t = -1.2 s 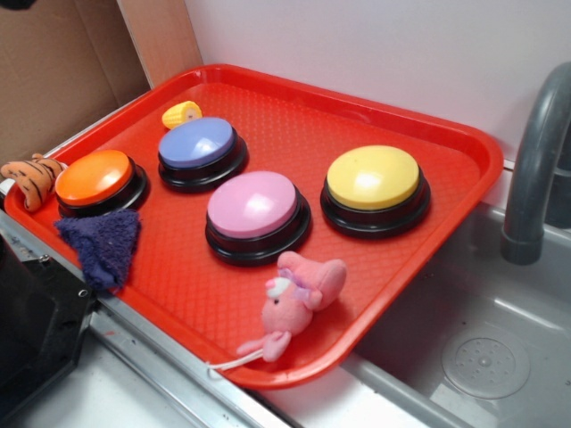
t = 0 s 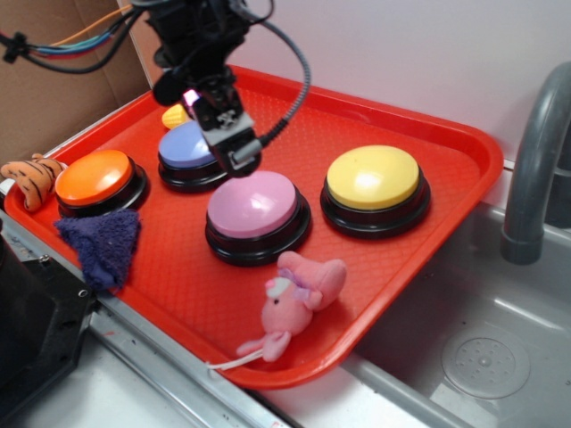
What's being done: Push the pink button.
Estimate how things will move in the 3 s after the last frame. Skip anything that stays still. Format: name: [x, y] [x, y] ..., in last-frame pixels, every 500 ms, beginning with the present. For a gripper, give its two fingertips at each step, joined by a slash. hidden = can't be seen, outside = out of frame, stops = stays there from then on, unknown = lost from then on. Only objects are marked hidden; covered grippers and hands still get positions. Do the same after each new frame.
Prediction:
robot's right gripper: [212, 113]/[247, 154] [210, 117]/[245, 153] [218, 186]/[255, 223] [246, 169]/[280, 210] [224, 148]/[256, 185] [206, 125]/[242, 159] [198, 112]/[235, 138]

